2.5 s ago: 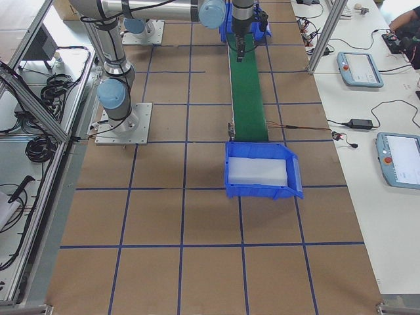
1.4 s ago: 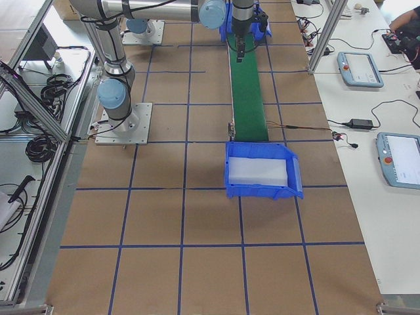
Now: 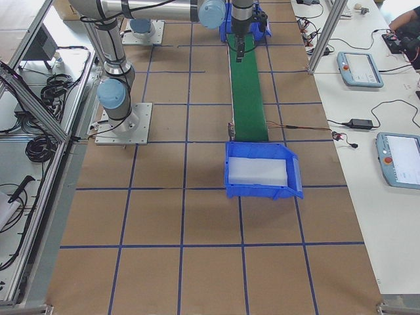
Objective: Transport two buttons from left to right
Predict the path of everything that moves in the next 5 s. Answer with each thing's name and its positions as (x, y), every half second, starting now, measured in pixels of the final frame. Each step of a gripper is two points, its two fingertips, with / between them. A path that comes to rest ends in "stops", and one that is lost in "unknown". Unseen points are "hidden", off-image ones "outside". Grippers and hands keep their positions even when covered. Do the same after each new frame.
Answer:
robot's left gripper: (241, 15)/(243, 22) (237, 18)/(240, 25) (236, 22)/(239, 27) (237, 23)/(239, 25) (238, 12)/(240, 15) (246, 4)/(247, 7) (249, 17)/(249, 20) (248, 30)/(249, 34) (245, 34)/(246, 37) (246, 27)/(249, 35) (251, 14)/(255, 21)

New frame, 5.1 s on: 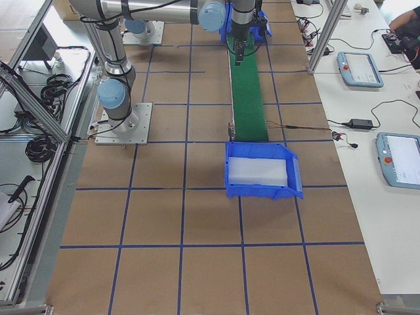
robot's left gripper: (252, 12)/(256, 19) (251, 7)/(254, 14) (249, 13)/(252, 20) (250, 16)/(252, 22) (251, 17)/(252, 23) (250, 21)/(251, 26) (251, 21)/(252, 24) (252, 13)/(252, 15) (245, 4)/(246, 7) (246, 26)/(246, 29) (245, 35)/(245, 38)
robot's right gripper: (236, 52)/(237, 66) (236, 52)/(237, 66) (236, 52)/(237, 66) (236, 52)/(237, 66) (236, 52)/(237, 65) (236, 52)/(237, 66) (236, 53)/(239, 67) (235, 67)/(244, 80) (235, 78)/(250, 90) (239, 93)/(258, 98) (239, 101)/(258, 103)

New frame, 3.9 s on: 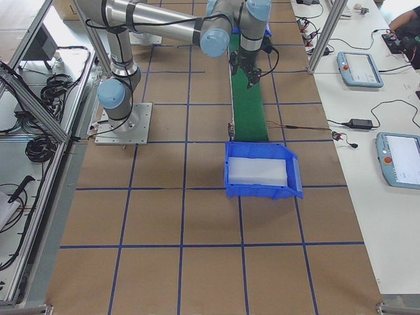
robot's left gripper: (247, 4)/(248, 7) (246, 19)/(246, 22) (245, 34)/(245, 37) (245, 36)/(245, 39) (248, 26)/(249, 34) (248, 5)/(249, 13) outside outside outside stops
robot's right gripper: (235, 75)/(248, 87) (238, 88)/(256, 95) (239, 101)/(259, 102) stops

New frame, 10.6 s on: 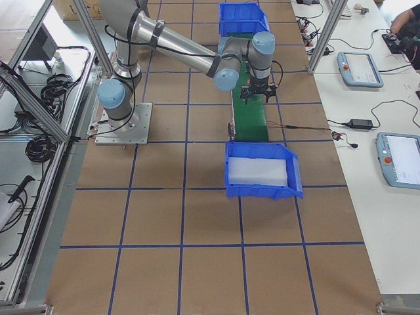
red push button: hidden hidden hidden hidden hidden hidden hidden (253, 101) (253, 103) (253, 106) (254, 111)

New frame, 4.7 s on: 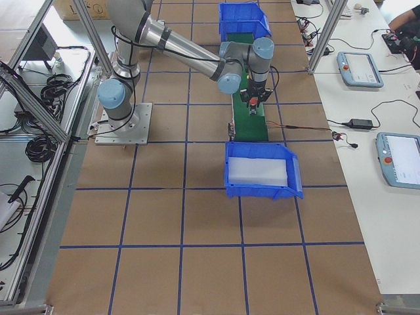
red push button: (253, 106) (255, 114) (256, 122) (258, 138) (259, 160) (259, 176) stops
yellow push button: hidden hidden hidden hidden hidden (252, 92) (252, 93) (253, 96) (253, 98) (253, 101) (253, 103)
robot's right gripper: (248, 107)/(257, 107) (254, 103)/(261, 103) (256, 117)/(265, 117) (249, 144)/(259, 145) (255, 169)/(264, 170) (254, 177)/(263, 178) (249, 173)/(267, 176) (255, 142)/(276, 142) (255, 120)/(275, 118) (251, 110)/(270, 109) (247, 112)/(265, 110)

